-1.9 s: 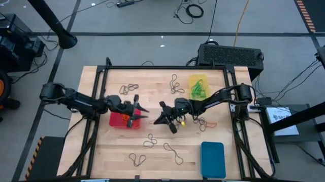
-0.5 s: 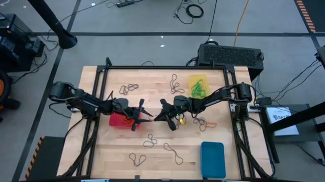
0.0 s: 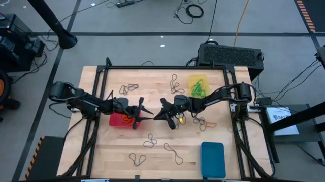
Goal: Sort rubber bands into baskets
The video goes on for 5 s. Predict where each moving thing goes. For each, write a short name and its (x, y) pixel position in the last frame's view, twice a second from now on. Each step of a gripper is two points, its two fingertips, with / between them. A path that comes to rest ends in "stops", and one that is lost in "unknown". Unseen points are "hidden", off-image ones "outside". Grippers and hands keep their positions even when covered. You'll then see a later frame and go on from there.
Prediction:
orange rubber band: (151, 118) (151, 116) (151, 116) (151, 116) (147, 120) (132, 118) stops
robot's left gripper: (154, 115)/(153, 119) (154, 115)/(152, 120) (153, 116)/(153, 119) (153, 116)/(153, 117) (149, 120)/(149, 121) (132, 121)/(132, 121) (126, 120)/(126, 121) (128, 115)/(129, 119) (132, 104)/(133, 109) (131, 93)/(133, 98) (129, 92)/(131, 97)
robot's right gripper: (154, 119)/(154, 119) (153, 116)/(153, 116) (153, 116)/(153, 116) (154, 117)/(154, 116) (154, 119)/(153, 113) (154, 119)/(152, 113) (154, 119)/(152, 113) (163, 112)/(163, 105) (181, 125)/(180, 118) (176, 130)/(175, 123) (176, 129)/(175, 122)

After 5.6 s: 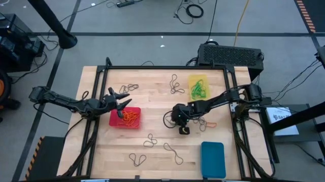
black rubber band: (172, 122) (161, 118) (151, 109) (176, 122) (202, 135) (185, 131) (178, 124) (178, 121) stops
robot's left gripper: (130, 95)/(132, 99) (129, 94)/(132, 98) (126, 89)/(129, 92) (126, 90)/(129, 94) (126, 88)/(129, 92) (128, 90)/(130, 95) (129, 91)/(131, 96) (130, 93)/(132, 98) (130, 93)/(133, 98) (130, 90)/(133, 94) (130, 89)/(133, 94)
robot's right gripper: (176, 124)/(176, 124) (149, 116)/(149, 116) (147, 106)/(147, 106) (184, 125)/(184, 125) (201, 139)/(201, 139) (185, 130)/(185, 130) (178, 124)/(178, 124) (179, 122)/(179, 120) (199, 124)/(201, 118) (208, 129)/(211, 125) (212, 126)/(214, 123)

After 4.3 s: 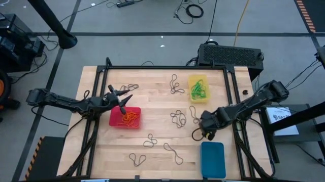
orange rubber band: hidden hidden hidden (201, 117) (175, 103) (145, 108) (132, 115) stops
robot's right gripper: (210, 128)/(213, 123) (211, 127)/(213, 123) (213, 124)/(213, 124) (210, 114)/(210, 114) (177, 105)/(177, 105) (146, 111)/(146, 111) (133, 116)/(133, 116) (134, 116)/(134, 116) (141, 118)/(141, 114) (180, 118)/(180, 114) (181, 126)/(180, 122)

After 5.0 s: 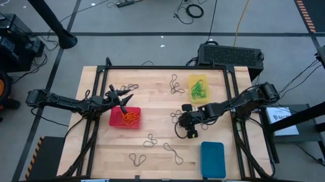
black rubber band: (178, 121) (178, 121) (178, 121) (178, 121) (177, 120) (187, 130) (195, 137) (202, 143) (210, 149) (205, 145) (208, 150)
robot's right gripper: (181, 126)/(180, 122) (180, 128)/(179, 124) (180, 129)/(179, 125) (181, 126)/(181, 124) (175, 121)/(175, 121) (190, 131)/(190, 131) (202, 147)/(202, 147) (210, 152)/(210, 152) (214, 155)/(214, 155) (211, 149)/(211, 149) (213, 149)/(213, 148)

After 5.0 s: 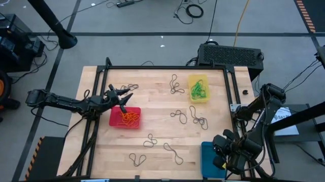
black rubber band: (201, 123) (201, 123) (201, 123) (201, 123) (201, 123) (201, 123) (200, 121) (193, 130) (203, 141) (210, 149) (209, 152)
robot's right gripper: (213, 149)/(213, 148) (207, 132)/(208, 129) (199, 123)/(200, 120) (201, 116)/(202, 114) (201, 118)/(202, 115) (201, 119)/(202, 117) (198, 116)/(198, 116) (195, 127)/(195, 127) (208, 145)/(208, 145) (217, 157)/(217, 157) (214, 153)/(214, 153)

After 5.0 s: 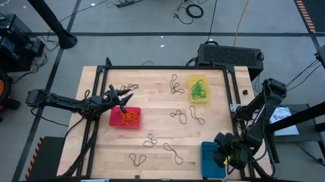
black rubber band: (178, 88) (178, 88) (178, 88) (178, 88) (178, 88) hidden hidden hidden (180, 112) hidden (213, 156)
robot's left gripper: (131, 90)/(133, 94) (131, 90)/(133, 94) (131, 90)/(133, 94) (131, 90)/(134, 95) (131, 91)/(134, 96) (131, 91)/(134, 95) (131, 91)/(134, 95) (131, 91)/(134, 95) (131, 91)/(134, 95) (131, 90)/(134, 95) (135, 96)/(136, 101)
robot's right gripper: (214, 153)/(214, 153) (216, 145)/(217, 144) (197, 119)/(199, 116) (175, 93)/(176, 90) (176, 93)/(177, 88) (177, 93)/(177, 89) (172, 85)/(172, 85) (175, 89)/(175, 89) (184, 114)/(184, 114) (205, 146)/(205, 146) (218, 160)/(218, 160)

